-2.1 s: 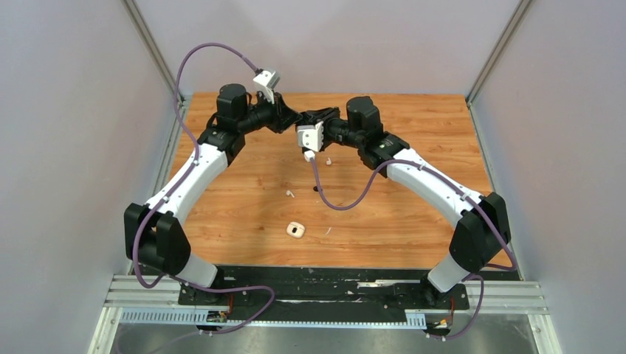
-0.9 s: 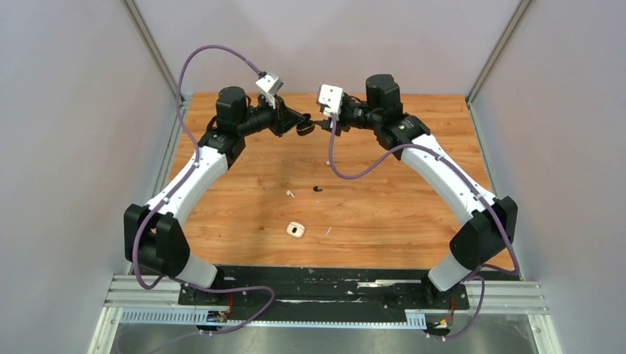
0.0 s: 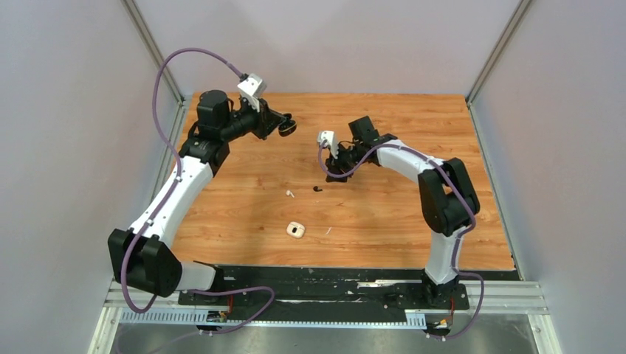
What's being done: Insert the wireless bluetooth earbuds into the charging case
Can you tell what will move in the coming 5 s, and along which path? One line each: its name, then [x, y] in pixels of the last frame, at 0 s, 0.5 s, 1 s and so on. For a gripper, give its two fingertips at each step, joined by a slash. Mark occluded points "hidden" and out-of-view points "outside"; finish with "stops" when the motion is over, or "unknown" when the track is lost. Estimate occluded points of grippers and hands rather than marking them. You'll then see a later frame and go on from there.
black charging case: [287, 125] [277, 127] [275, 130] [274, 131] [274, 131] [274, 131] [274, 131] [275, 131] [280, 132] [284, 133] [287, 130]
robot's left gripper: [282, 116]/[284, 117] [271, 116]/[273, 117] [269, 121]/[271, 122] [268, 122]/[270, 123] [269, 122]/[270, 123] [268, 122]/[270, 123] [269, 122]/[270, 123] [269, 123]/[271, 124] [269, 123]/[270, 124] [279, 125]/[281, 126] [282, 121]/[284, 122]
robot's right gripper: [326, 181]/[328, 172] [321, 188]/[321, 179] [316, 194]/[315, 186] [318, 192]/[318, 186] [317, 192]/[317, 185] [316, 191]/[316, 185] [316, 192]/[316, 186] [315, 191]/[314, 186] [317, 187]/[317, 184] [315, 127]/[316, 123] [296, 111]/[297, 107]

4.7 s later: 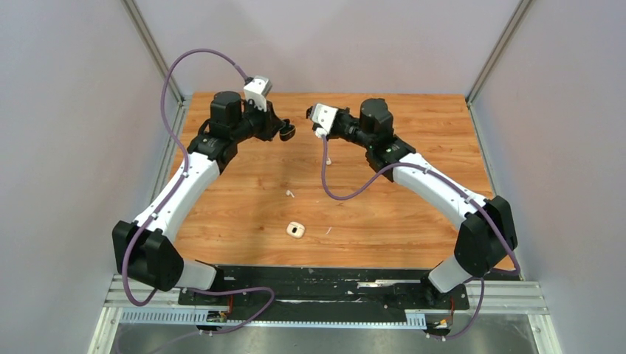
robot's right gripper: [309, 114]/[310, 110] [292, 116]/[293, 111] [287, 127]/[288, 123] [286, 125]/[286, 121] [287, 126]/[287, 122] [288, 125]/[288, 121] [289, 125]/[289, 121] [289, 124]/[289, 120] [288, 125]/[287, 121] stops

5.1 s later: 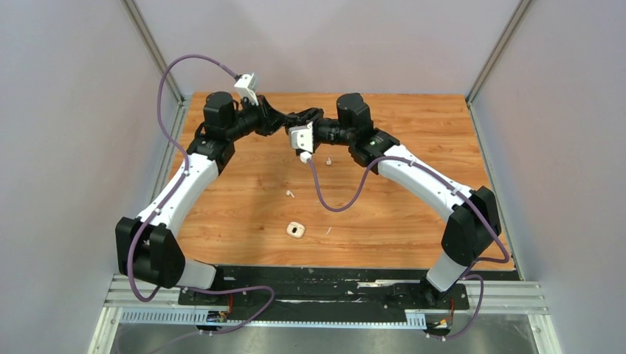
black charging case: [291, 124] [291, 125] [291, 126] [291, 127] [295, 127] [300, 126] [305, 125] [307, 128] [306, 127] [306, 126] [348, 143]
robot's left gripper: [287, 116]/[289, 117] [287, 116]/[289, 116] [288, 117]/[290, 117] [288, 118]/[290, 119] [293, 120]/[294, 121] [302, 114]/[303, 115] [305, 113]/[305, 115] [294, 98]/[306, 108] [303, 117]/[311, 121] [310, 113]/[312, 121] [292, 95]/[303, 105]
robot's right gripper: [287, 129]/[286, 117] [292, 130]/[292, 116] [290, 126]/[291, 110] [293, 123]/[294, 108] [322, 119]/[326, 105] [311, 136]/[311, 125] [308, 132]/[308, 130] [312, 136]/[312, 134] [310, 130]/[311, 127] [309, 130]/[310, 128] [349, 148]/[351, 148]

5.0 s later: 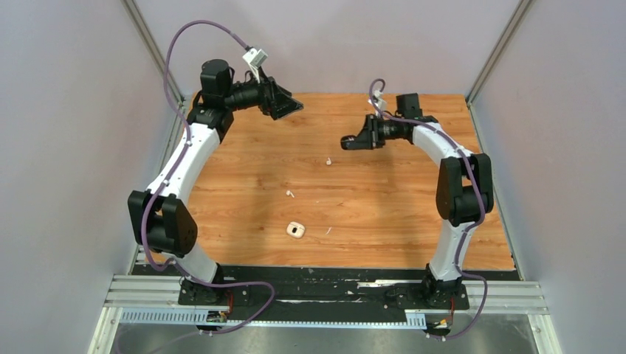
black charging case: [348, 143] [363, 172] [365, 174] [367, 176] [368, 178] [368, 178] [368, 178] hidden hidden [368, 178] hidden
white charging case: [295, 230] [295, 230] [295, 230] [295, 230] [295, 230] [295, 230] hidden hidden hidden [310, 134] [297, 128]
robot's left gripper: [292, 95]/[303, 105] [277, 128]/[292, 136] [275, 132]/[290, 141] [257, 136]/[275, 144] [230, 152]/[251, 150] [216, 169]/[235, 158] [216, 172]/[235, 160] [219, 175]/[237, 163] [228, 180]/[244, 168] [259, 142]/[271, 143] [280, 126]/[289, 143]
robot's right gripper: [348, 148]/[350, 148] [362, 176]/[365, 177] [363, 179]/[372, 185] [383, 153]/[399, 156] [310, 201]/[316, 183] [294, 238]/[303, 215] [295, 233]/[305, 214] [296, 237]/[303, 220] [297, 230]/[300, 219] [309, 156]/[313, 143] [298, 134]/[301, 120]

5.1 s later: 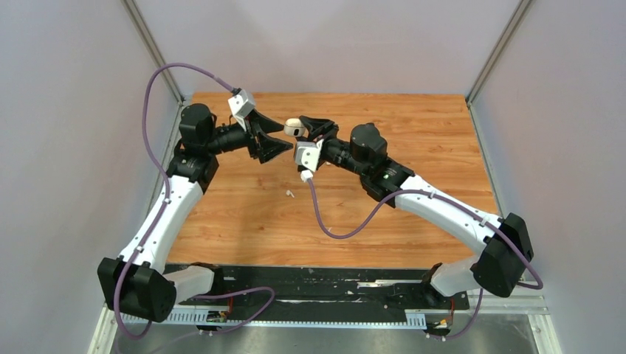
white charging case: [294, 127] [291, 123] [290, 123] [290, 122] [290, 121] [290, 124] [292, 128] [294, 135] [294, 143] stops
robot's left gripper: [284, 127]/[292, 144] [288, 124]/[294, 134] [291, 124]/[294, 130] [292, 121]/[296, 127] [294, 122]/[297, 128] [293, 120]/[296, 125] [292, 117]/[295, 122] [298, 134]/[299, 140] [298, 146]/[299, 152] stops
robot's right gripper: [297, 134]/[300, 120] [295, 131]/[297, 118] [293, 129]/[295, 116] [292, 129]/[294, 116] [292, 130]/[294, 117] [291, 127]/[294, 114] [289, 125]/[292, 112] [306, 145]/[310, 113] [299, 163]/[300, 139] [302, 148]/[306, 131] [305, 139]/[311, 125]

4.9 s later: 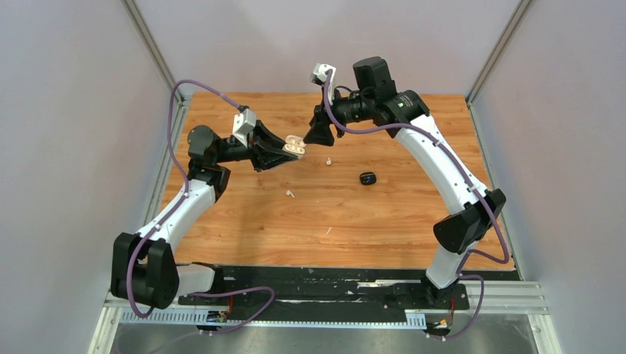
white charging case: [294, 146] [294, 146] [294, 145] [294, 144] [296, 142] [296, 146] [295, 151] [293, 149] [292, 149] [292, 151] [287, 156]
robot's left gripper: [298, 150]/[298, 156] [298, 149]/[298, 155] [298, 149]/[298, 155] [298, 148]/[298, 154] [297, 144]/[299, 151] [285, 137]/[293, 152] [290, 130]/[294, 140] [291, 137]/[294, 145] [294, 139]/[294, 142] [294, 140]/[294, 143] [286, 147]/[287, 149]
robot's right gripper: [305, 139]/[311, 125] [306, 140]/[310, 127] [302, 143]/[304, 135] [301, 141]/[301, 140] [302, 137]/[302, 136] [308, 139]/[308, 137] [301, 144]/[301, 143] [301, 142]/[301, 140] [300, 142]/[300, 140] [297, 152]/[303, 128] [334, 133]/[341, 121]

